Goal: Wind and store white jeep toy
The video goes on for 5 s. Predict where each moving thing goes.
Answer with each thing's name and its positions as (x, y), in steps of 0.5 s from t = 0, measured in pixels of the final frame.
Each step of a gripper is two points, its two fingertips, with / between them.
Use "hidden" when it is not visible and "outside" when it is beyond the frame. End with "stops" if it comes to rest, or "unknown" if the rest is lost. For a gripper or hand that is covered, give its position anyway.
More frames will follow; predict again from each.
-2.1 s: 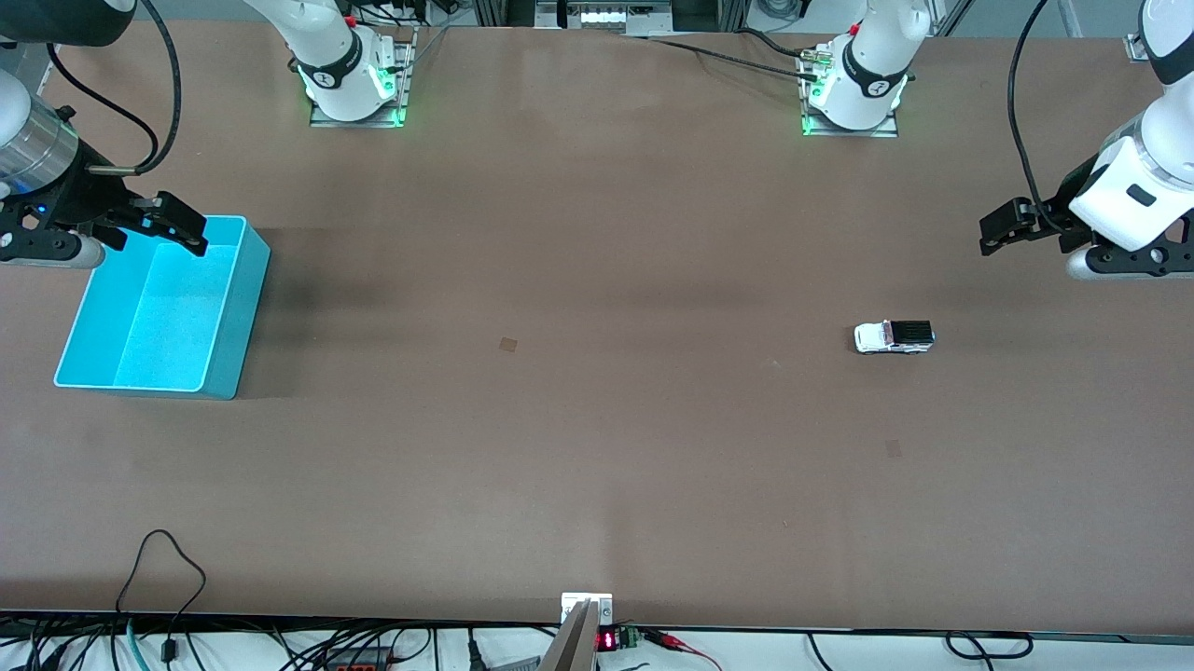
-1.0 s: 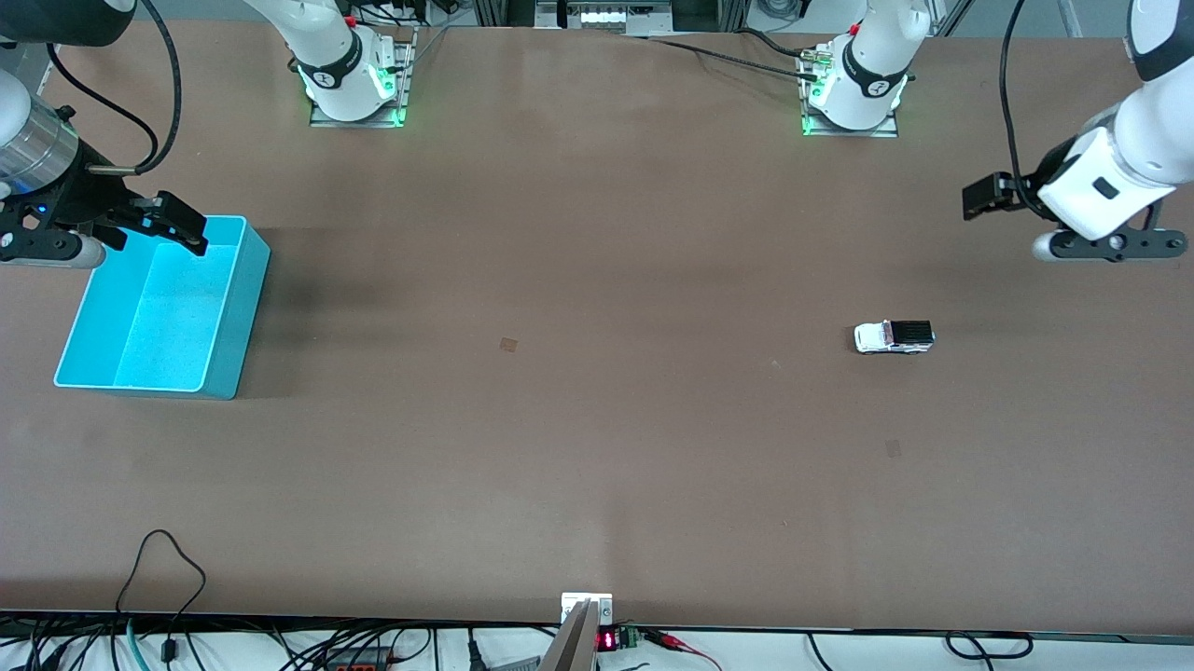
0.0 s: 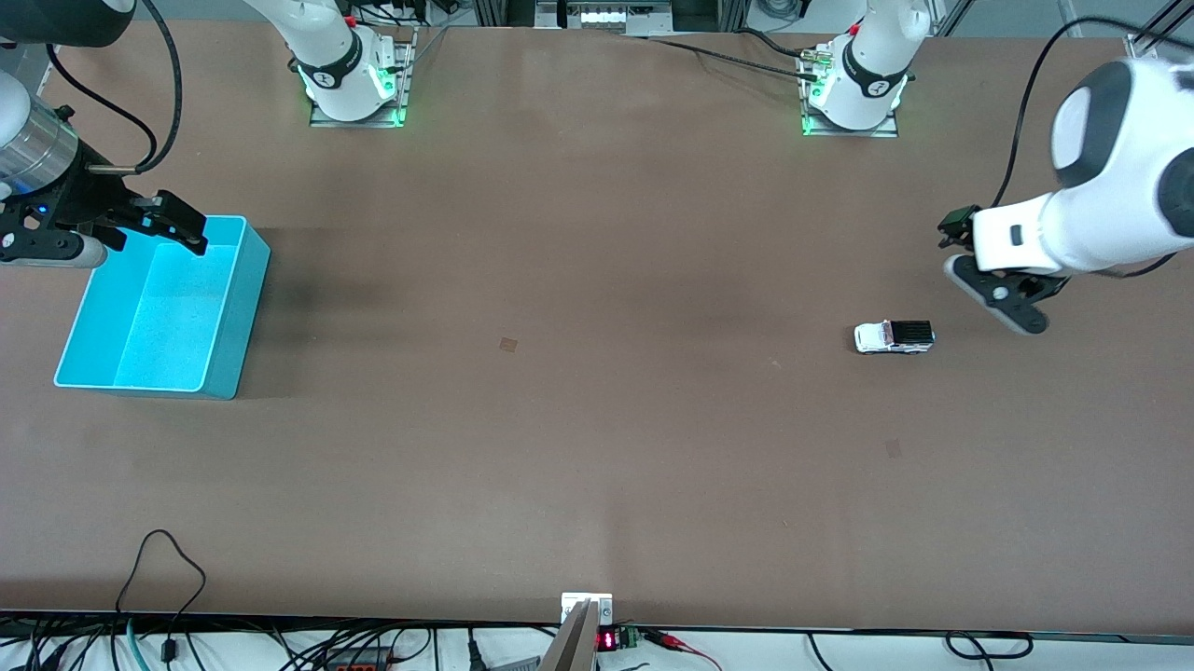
white toy jeep: (894, 337) (894, 337) (894, 338) (894, 339) (894, 339) (899, 339) (921, 340) (977, 341) (1005, 341) (1003, 341) (988, 341)
robot's left gripper: (946, 244)/(996, 284) (927, 281)/(958, 329) (915, 301)/(934, 348) (897, 314)/(911, 359) (895, 328)/(902, 352) (897, 328)/(901, 352) (920, 328)/(924, 352) (986, 330)/(992, 354) (1010, 330)/(1016, 355) (1011, 330)/(1017, 355) (1007, 321)/(1013, 366)

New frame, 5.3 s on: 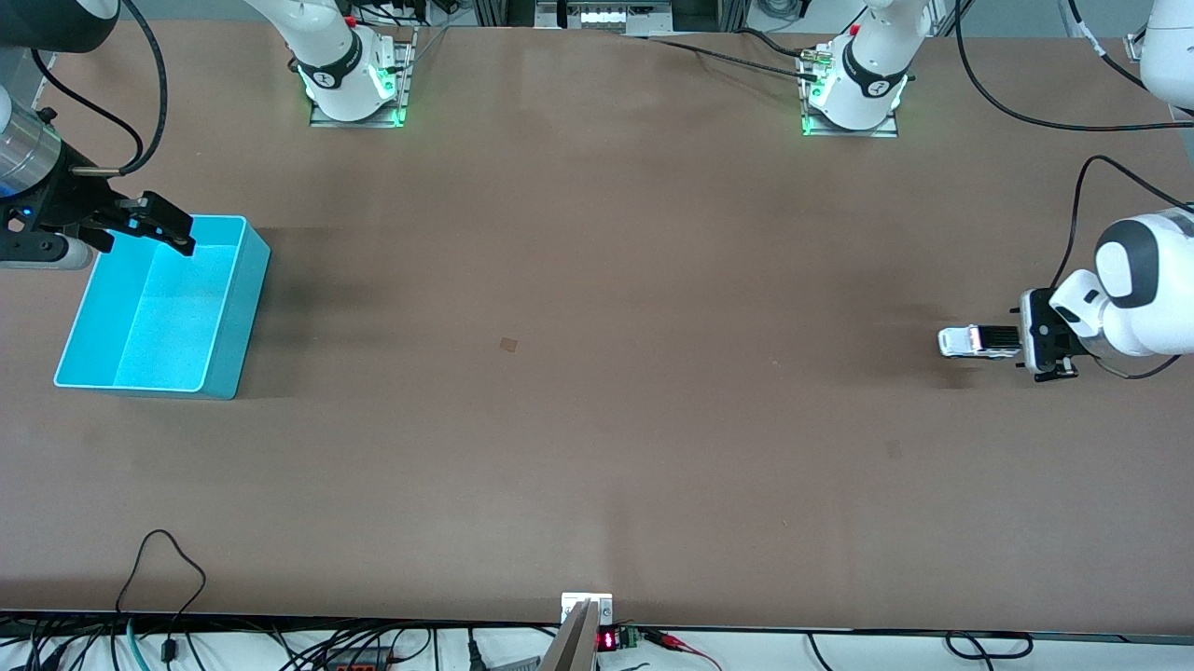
white toy jeep: (979, 341) (879, 340) (778, 338) (660, 337) (534, 334) (409, 330) (369, 329) (330, 327) (297, 326) stops
robot's left gripper: (1015, 312)/(1020, 362) (1017, 292)/(1029, 343) (1000, 276)/(1033, 322) (971, 283)/(1034, 306) (998, 256)/(1073, 261) (988, 251)/(1061, 257) (989, 242)/(1063, 248) (986, 241)/(1060, 247) (965, 235)/(1039, 245) stops
robot's right gripper: (113, 246)/(187, 249) (113, 246)/(187, 249) (113, 246)/(187, 249) (113, 246)/(187, 249) (113, 246)/(187, 249) (113, 246)/(187, 249) (126, 257)/(199, 255) (148, 261)/(216, 246) (175, 307)/(217, 260) (242, 326)/(258, 277) (271, 343)/(283, 296)

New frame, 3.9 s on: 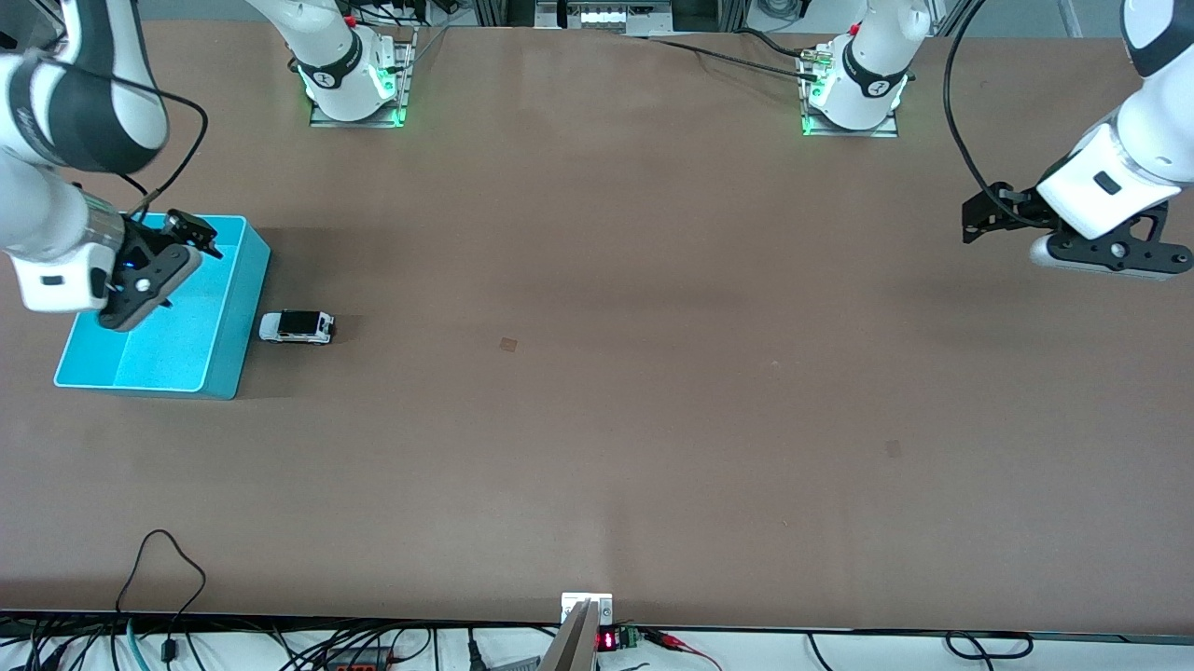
white toy jeep: (297, 326) (297, 327) (297, 327) (296, 329) (294, 335) (289, 343) (265, 356) (203, 338) (184, 308) (170, 289) (183, 288)
robot's right gripper: (167, 299)/(214, 255) (234, 324)/(252, 275) (269, 341)/(280, 294) (283, 350)/(294, 305) (293, 342)/(298, 315) (285, 357)/(291, 333) (249, 370)/(266, 346) (188, 343)/(215, 325) (169, 311)/(198, 305) (146, 290)/(174, 292) (167, 293)/(193, 295)

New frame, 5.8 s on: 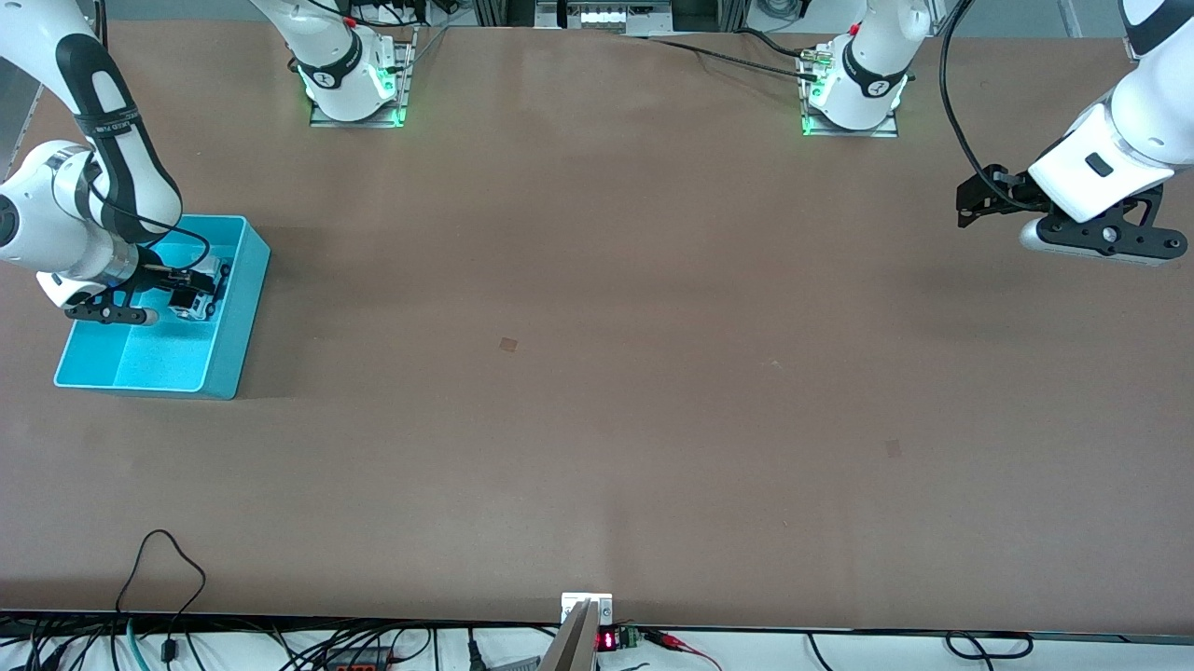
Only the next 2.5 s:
robot's right gripper: (170, 286)/(208, 289) (125, 291)/(178, 289) (87, 297)/(147, 293) (104, 285)/(171, 282) (105, 255)/(175, 255) (89, 235)/(163, 236)

